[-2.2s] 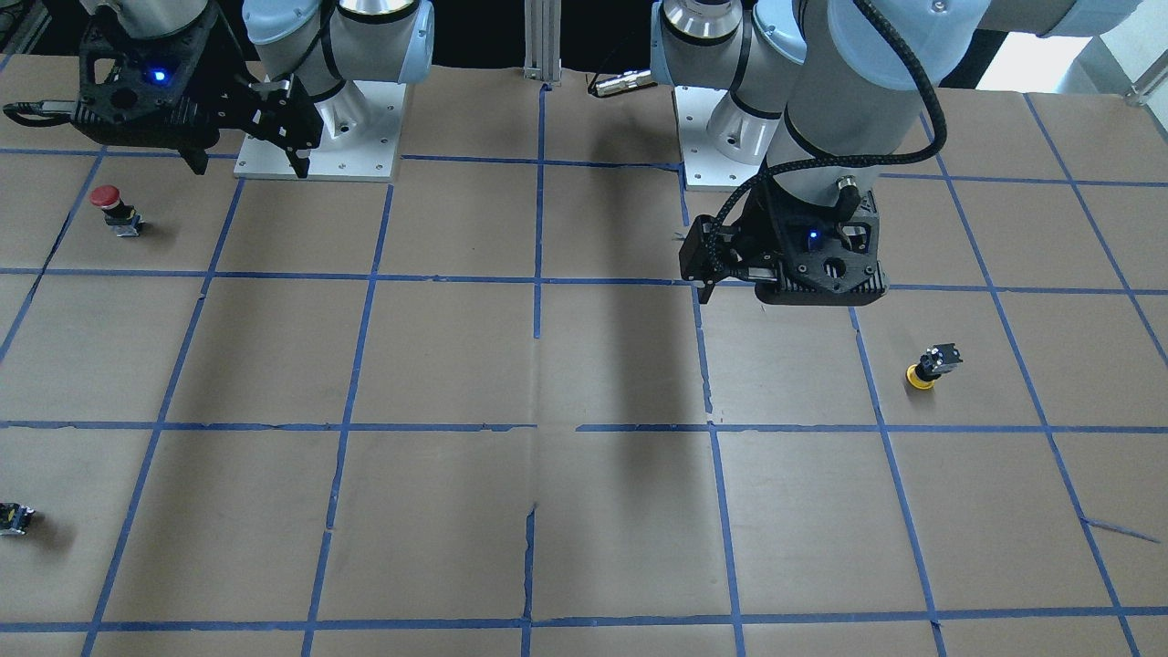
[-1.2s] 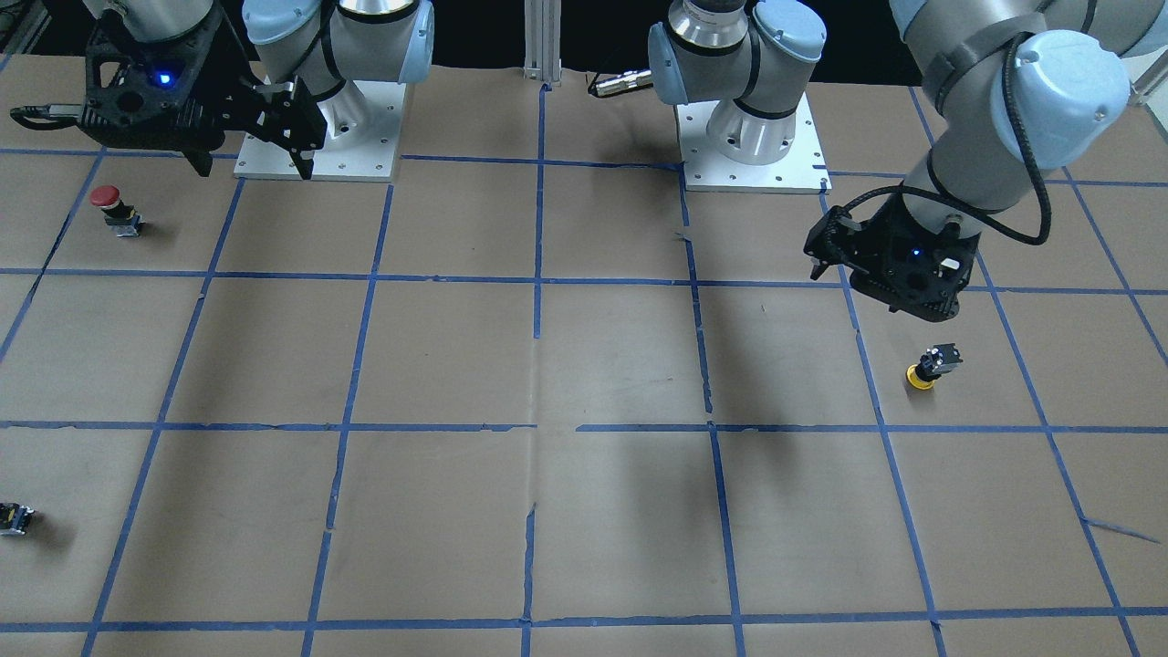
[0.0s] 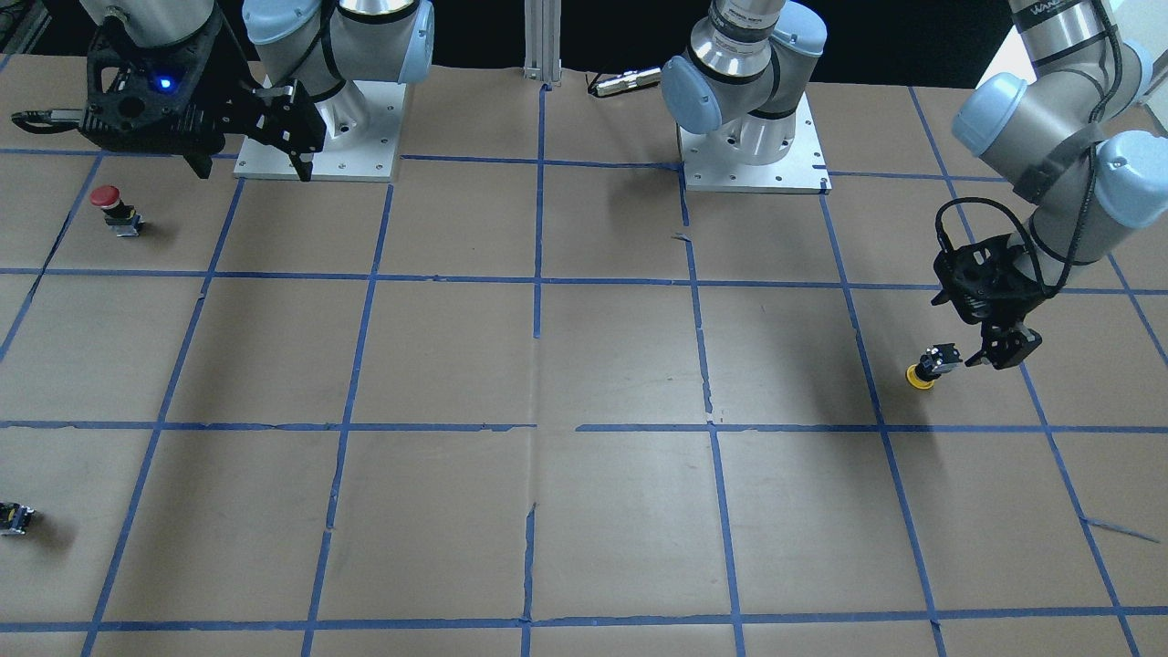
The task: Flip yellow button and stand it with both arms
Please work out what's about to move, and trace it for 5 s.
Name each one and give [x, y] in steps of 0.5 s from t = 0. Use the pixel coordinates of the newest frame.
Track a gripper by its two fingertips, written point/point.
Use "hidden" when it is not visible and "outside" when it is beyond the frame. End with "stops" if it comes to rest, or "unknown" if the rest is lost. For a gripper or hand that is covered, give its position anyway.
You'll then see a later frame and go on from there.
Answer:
yellow button: [933, 367] [933, 367] [933, 367] [934, 369] [863, 374] [788, 380] [658, 350] [535, 300] [463, 260] [432, 228] [428, 220]
robot's left gripper: [969, 360]/[938, 305] [958, 383]/[942, 327] [953, 386]/[939, 332] [946, 373]/[941, 350] [932, 379]/[926, 359] [834, 380]/[826, 359] [663, 360]/[657, 336] [542, 312]/[540, 285] [477, 264]/[479, 237] [454, 240]/[458, 217] [452, 236]/[457, 214]
robot's right gripper: [303, 174]/[211, 172] [297, 161]/[204, 155] [300, 129]/[210, 118] [318, 166]/[232, 157] [321, 177]/[237, 167] [321, 183]/[238, 173] [320, 209]/[252, 178] [352, 257]/[319, 211] [349, 272]/[337, 221] [363, 276]/[360, 223] [371, 273]/[367, 217]

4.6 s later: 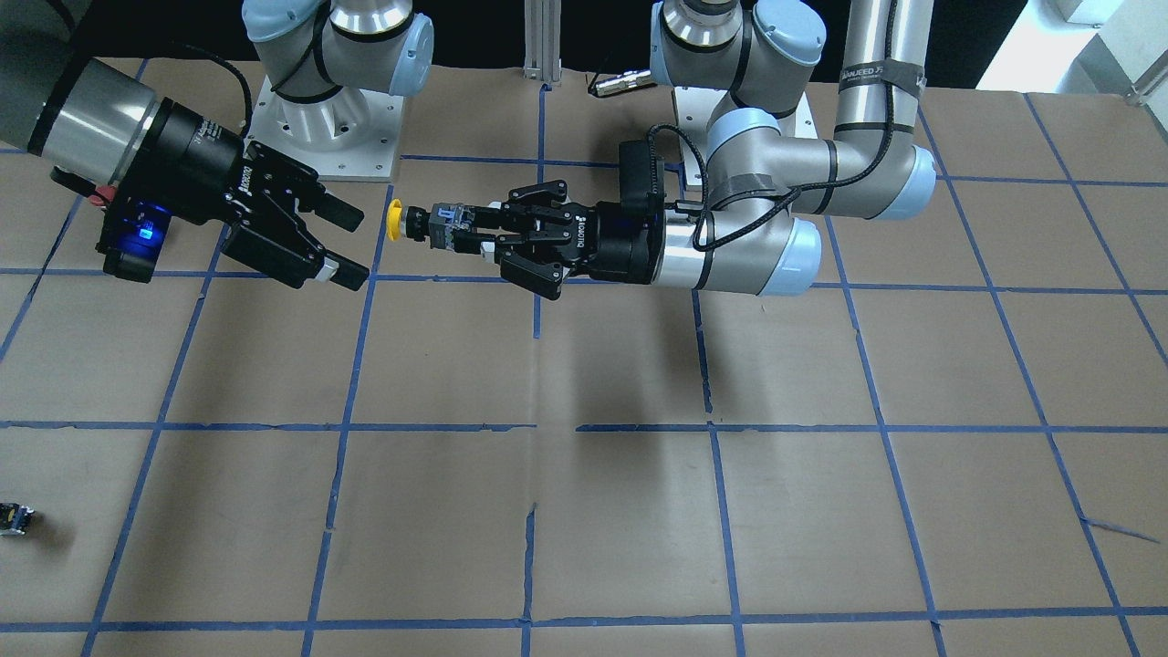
yellow button: [429, 224] [428, 219] [425, 222] [421, 229] [421, 231] [422, 231] [423, 230] [374, 259] [312, 286] [228, 305] [143, 321]
robot's left gripper: [454, 239]/[458, 217] [452, 235]/[457, 213] [449, 242]/[454, 220] [447, 249]/[452, 226] [447, 248]/[452, 225] [447, 246]/[452, 223] [450, 261]/[461, 210] [464, 317]/[476, 240] [511, 394]/[493, 293] [658, 449]/[592, 364] [797, 407]/[708, 355]
robot's right gripper: [364, 277]/[361, 223] [372, 272]/[368, 216] [384, 267]/[379, 211] [392, 263]/[391, 207] [400, 259]/[400, 213] [409, 249]/[408, 225] [411, 247]/[412, 223] [382, 261]/[384, 237] [294, 303]/[287, 285] [213, 317]/[196, 300] [119, 332]/[106, 311]

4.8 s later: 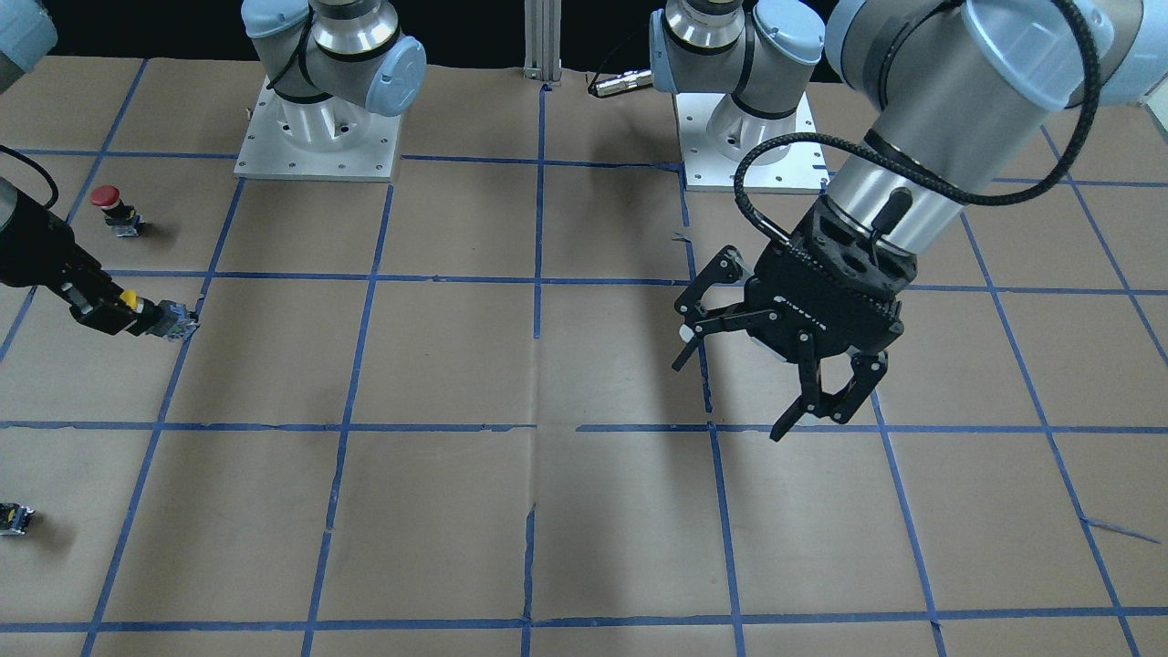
yellow button: [159, 316] [113, 330] [71, 343] [65, 348] [59, 352] [60, 350] [66, 344] [72, 337] stops
robot's left gripper: [766, 432]/[680, 369] [832, 365]/[742, 331] [831, 313]/[746, 303] [842, 296]/[759, 294] stops
robot's right gripper: [145, 329]/[132, 309] [79, 336]/[66, 312] [48, 354]/[40, 329] [32, 359]/[26, 332] [34, 364]/[29, 337] [43, 365]/[38, 338] [42, 356]/[35, 329] [54, 349]/[46, 323] [52, 350]/[37, 311] [41, 355]/[15, 295] [40, 353]/[5, 294]

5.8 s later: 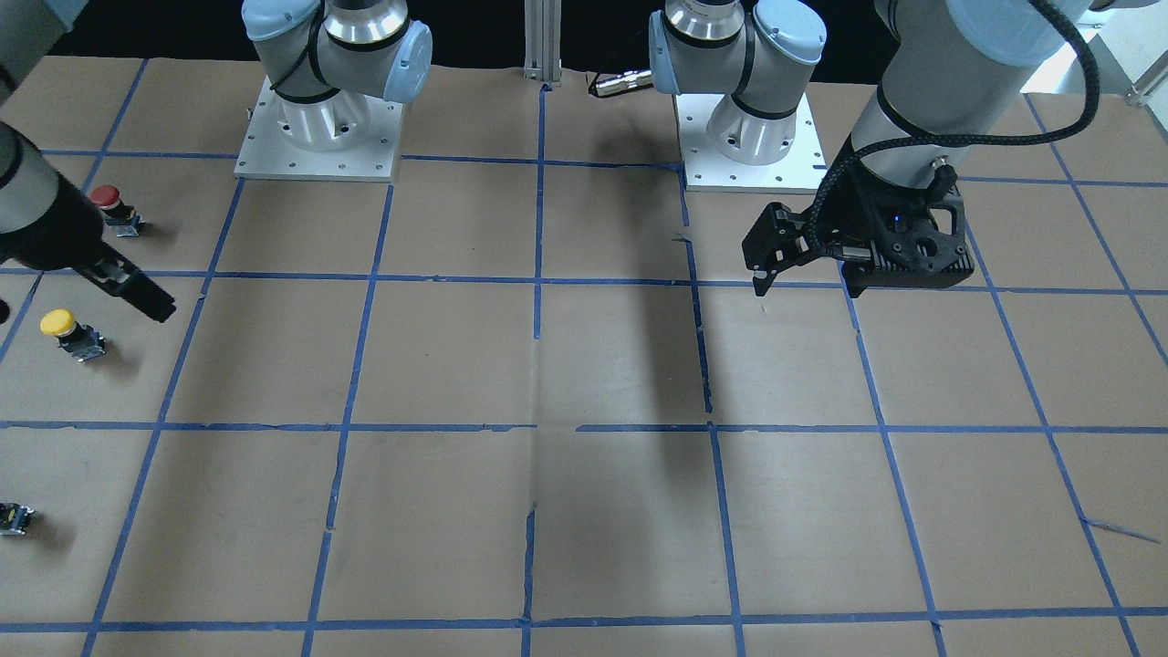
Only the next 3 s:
robot's right gripper: [165, 315]/[104, 271] [296, 273]/[221, 247] [322, 212]/[243, 196] [322, 206]/[242, 191] [314, 204]/[234, 188] [306, 202]/[224, 184] [305, 202]/[223, 183]

